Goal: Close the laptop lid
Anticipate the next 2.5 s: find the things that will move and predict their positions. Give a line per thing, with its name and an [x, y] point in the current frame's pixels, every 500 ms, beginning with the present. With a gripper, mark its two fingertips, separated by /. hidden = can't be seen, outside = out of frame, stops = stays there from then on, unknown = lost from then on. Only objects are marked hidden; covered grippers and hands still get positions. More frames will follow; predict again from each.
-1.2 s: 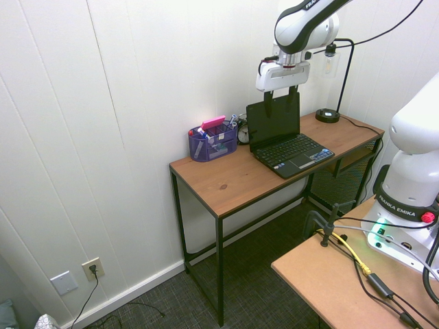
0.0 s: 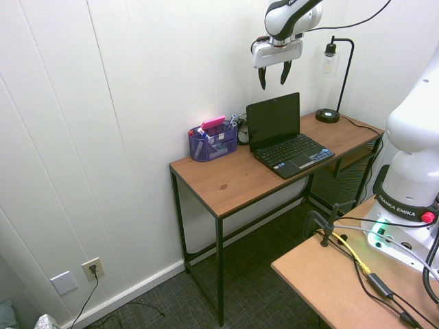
black laptop: [285, 137] [285, 137] [285, 137] [285, 137] [287, 138] [293, 149]
robot gripper: [264, 89]/[282, 84] [264, 96]/[275, 93] [265, 102]/[270, 101] [269, 106]/[271, 105] [280, 107]/[282, 106] [293, 126]/[295, 126]

